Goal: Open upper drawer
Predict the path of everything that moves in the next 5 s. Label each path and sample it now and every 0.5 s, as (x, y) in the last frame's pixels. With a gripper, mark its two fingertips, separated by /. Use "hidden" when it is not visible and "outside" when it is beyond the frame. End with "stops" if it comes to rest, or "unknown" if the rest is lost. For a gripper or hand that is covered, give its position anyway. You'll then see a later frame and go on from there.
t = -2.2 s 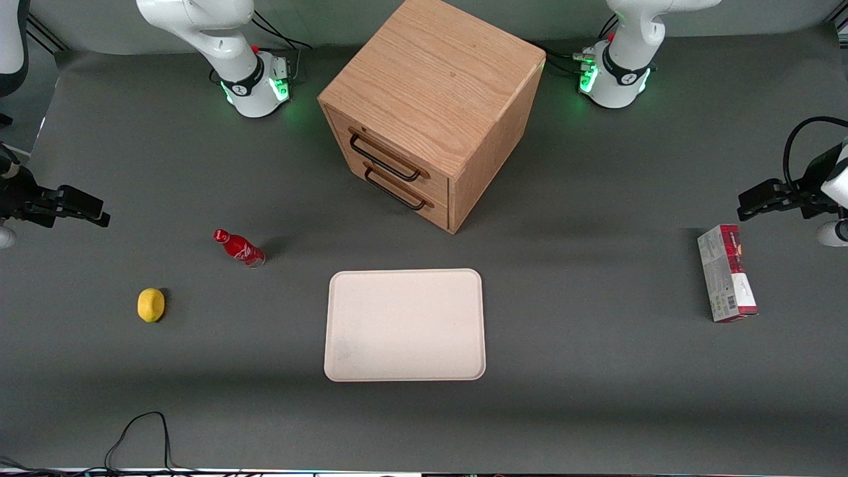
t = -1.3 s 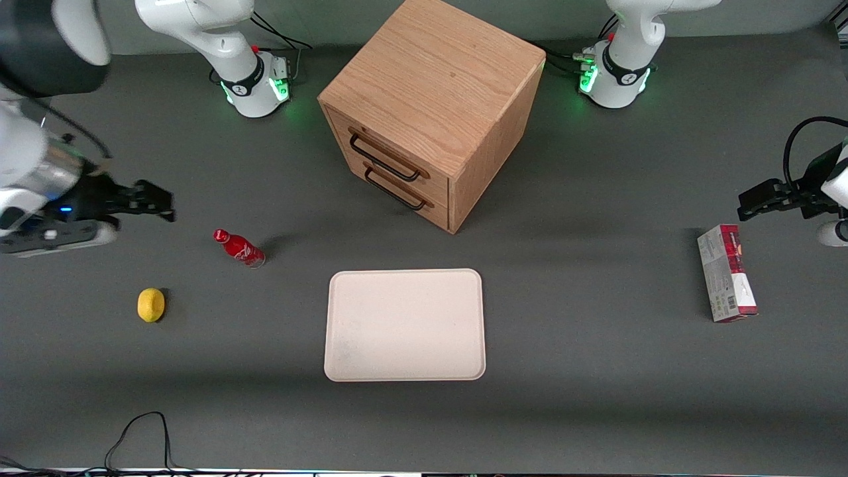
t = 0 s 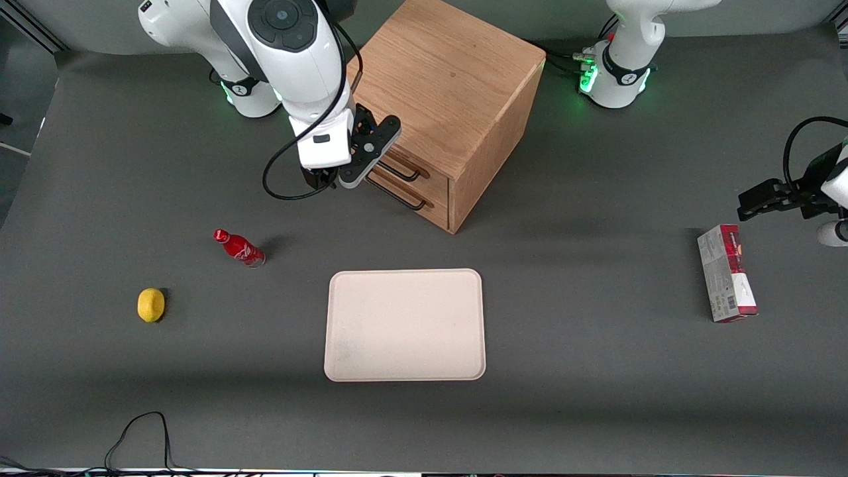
upper wooden drawer: (415, 113) (415, 113) (415, 113) (415, 113) (415, 113) (415, 113) (415, 113) (415, 113) (415, 113) (408, 122) (400, 134)
gripper: (333, 184)/(363, 148) (349, 174)/(376, 136) (353, 170)/(378, 132) (356, 185)/(380, 149) (361, 187)/(384, 152) (362, 190)/(385, 155) (358, 195)/(381, 161) (361, 198)/(384, 165) (362, 200)/(385, 167) (346, 215)/(371, 183) (344, 222)/(369, 190)

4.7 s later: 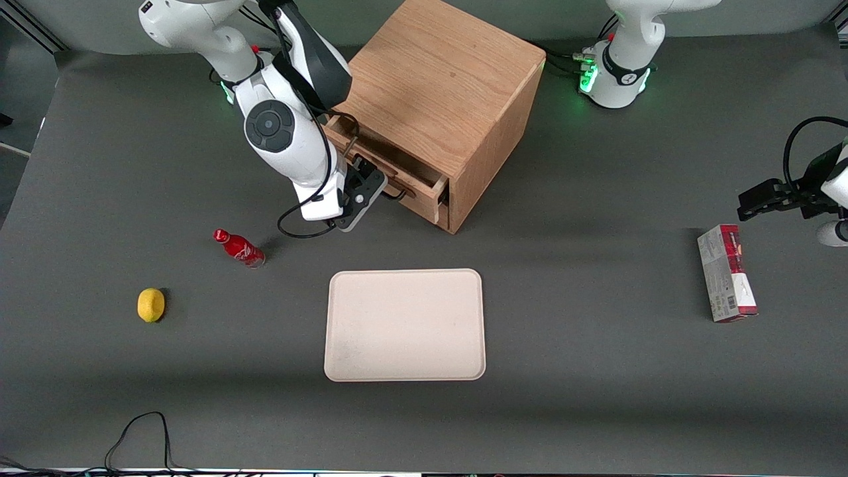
upper wooden drawer: (405, 126) (397, 138) (389, 151) (379, 165) (370, 178) (362, 189) (357, 196) stops
gripper: (345, 217)/(370, 185) (341, 224)/(366, 192) (325, 239)/(351, 207) (314, 251)/(342, 219) (302, 262)/(331, 231) (285, 279)/(315, 247) (273, 292)/(303, 261) (269, 294)/(300, 262) (250, 297)/(283, 264) (174, 296)/(219, 267) (110, 271)/(160, 261)

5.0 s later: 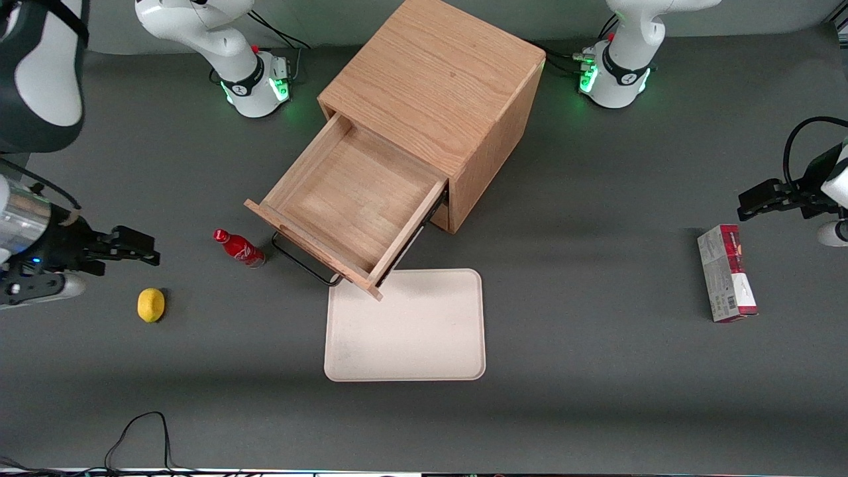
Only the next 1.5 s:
gripper: (108, 270)/(158, 261) (63, 247)/(114, 241) (51, 229)/(103, 225) (61, 223)/(112, 219)

